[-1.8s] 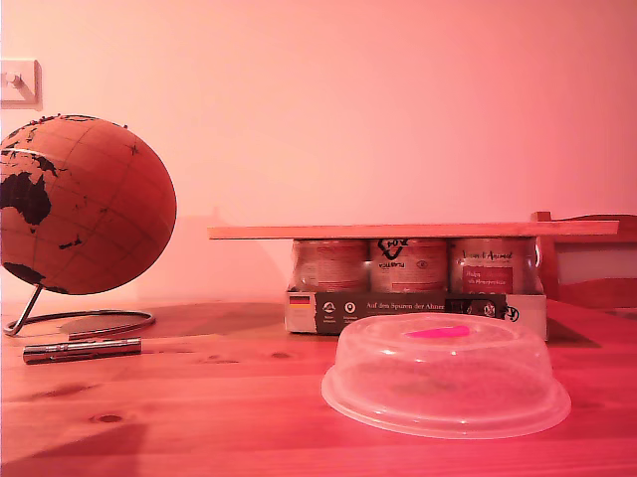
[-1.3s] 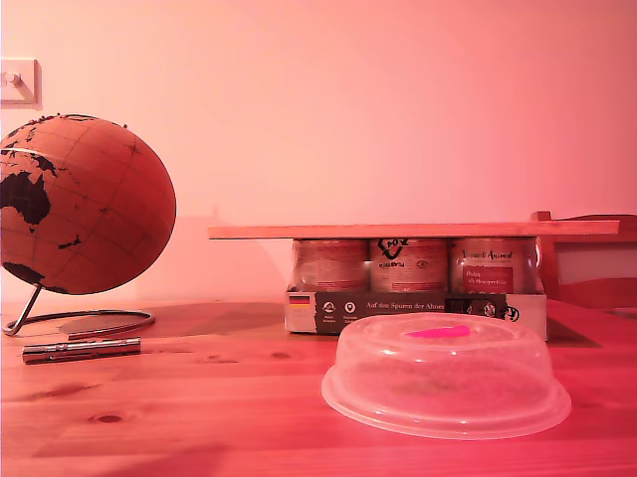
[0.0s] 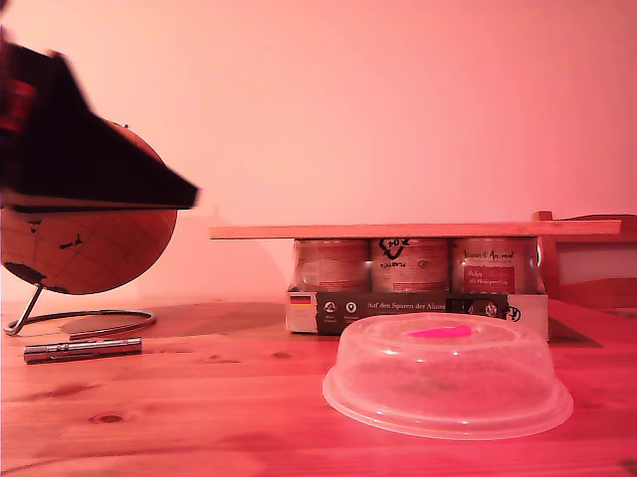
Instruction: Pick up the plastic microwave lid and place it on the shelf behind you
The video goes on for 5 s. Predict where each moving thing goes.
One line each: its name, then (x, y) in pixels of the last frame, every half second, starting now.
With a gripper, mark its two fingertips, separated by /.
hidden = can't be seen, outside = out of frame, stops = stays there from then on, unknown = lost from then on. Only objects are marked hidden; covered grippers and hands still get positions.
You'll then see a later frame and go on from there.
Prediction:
left gripper: (197, 194)/(193, 203) (269, 226)/(265, 233) (341, 258)/(338, 263) (389, 293)/(386, 297) (394, 326)/(391, 331) (392, 328)/(389, 333) (393, 328)/(390, 333) (392, 328)/(389, 333) (393, 330)/(390, 335) stops
right gripper: outside outside (482, 165)/(525, 197) (466, 233)/(508, 260) (439, 247)/(475, 273) (434, 283)/(468, 307) (432, 286)/(467, 310) (439, 294)/(474, 316) (434, 299)/(471, 321) (429, 305)/(467, 327) (425, 305)/(464, 326)

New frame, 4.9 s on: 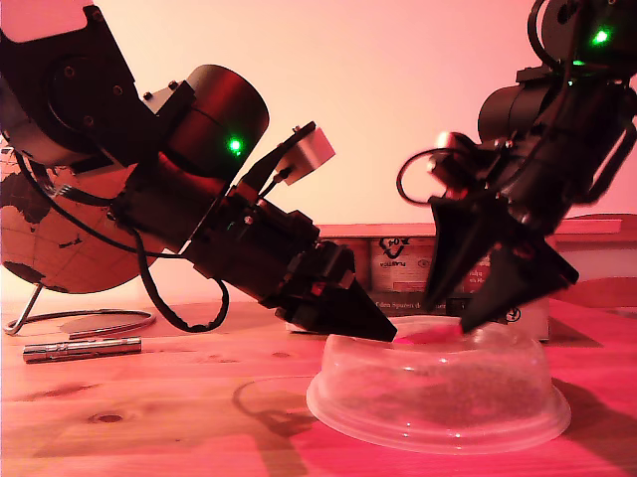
clear plastic microwave lid with pink tab: (438, 387) (438, 387) (438, 387) (438, 387) (438, 387) (424, 387) (423, 386) (419, 384) (418, 384) (419, 383) (422, 381)
left gripper: (395, 333)/(392, 338) (395, 333)/(392, 338) (395, 333)/(392, 338) (395, 333)/(392, 338) (395, 333)/(392, 338) (394, 335)/(391, 340) (394, 335)/(391, 340) (390, 335)/(387, 340) (375, 333)/(372, 338) (329, 297)/(324, 302) (234, 189)/(229, 194)
right gripper: (425, 309)/(465, 331) (426, 287)/(462, 307) (422, 281)/(457, 301) (418, 313)/(452, 332) (402, 295)/(432, 319) (393, 297)/(422, 317) (391, 312)/(413, 322) (397, 317)/(412, 322) (396, 317)/(411, 322) (399, 317)/(413, 322) (402, 316)/(417, 321)

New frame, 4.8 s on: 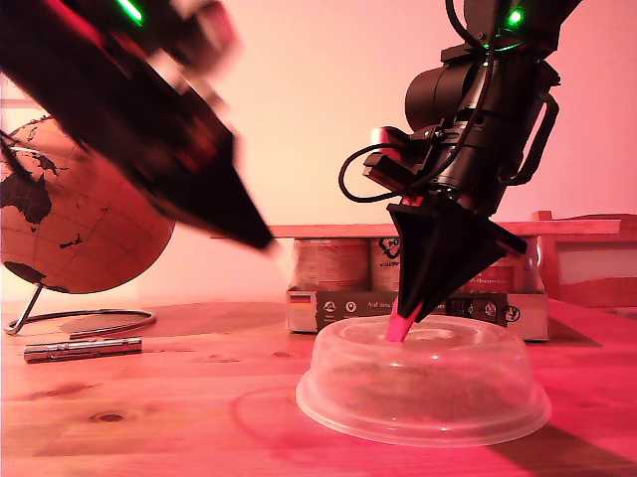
clear plastic microwave lid with pink tab: (422, 382) (423, 381) (408, 333) (394, 227) (386, 154) (387, 130) (387, 129) (385, 162) (393, 191) (399, 201) (400, 202)
left gripper: (273, 243)/(268, 248) (176, 106)/(171, 112) (113, 80)/(108, 86) (125, 62)/(120, 69) (135, 48)/(130, 55) (141, 41)/(136, 49) stops
right gripper: (402, 316)/(417, 321) (402, 316)/(417, 321) (397, 263)/(410, 267) (387, 170)/(399, 175) (382, 108)/(393, 112) (387, 90)/(396, 94) (386, 94)/(394, 98) (378, 130)/(386, 133) (377, 143)/(388, 146) (378, 142)/(391, 146) (385, 158)/(396, 161)

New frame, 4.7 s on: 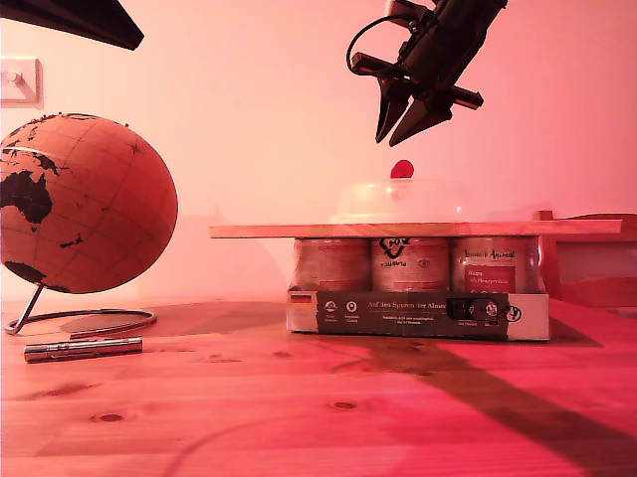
left gripper: (142, 39)/(137, 47) (142, 39)/(137, 47) (142, 39)/(137, 47) (145, 34)/(140, 42) (146, 33)/(141, 41) (145, 33)/(140, 41) (158, 33)/(153, 41) (121, 42)/(116, 50) (39, 48)/(34, 55) outside outside
right gripper: (378, 142)/(391, 146) (389, 168)/(399, 171) (400, 194)/(407, 197) (404, 198)/(410, 200) (409, 199)/(415, 201) (395, 152)/(401, 153) (406, 104)/(411, 105) (441, 59)/(447, 61) (506, 47)/(512, 49) (542, 49)/(547, 54) (614, 10)/(618, 16)

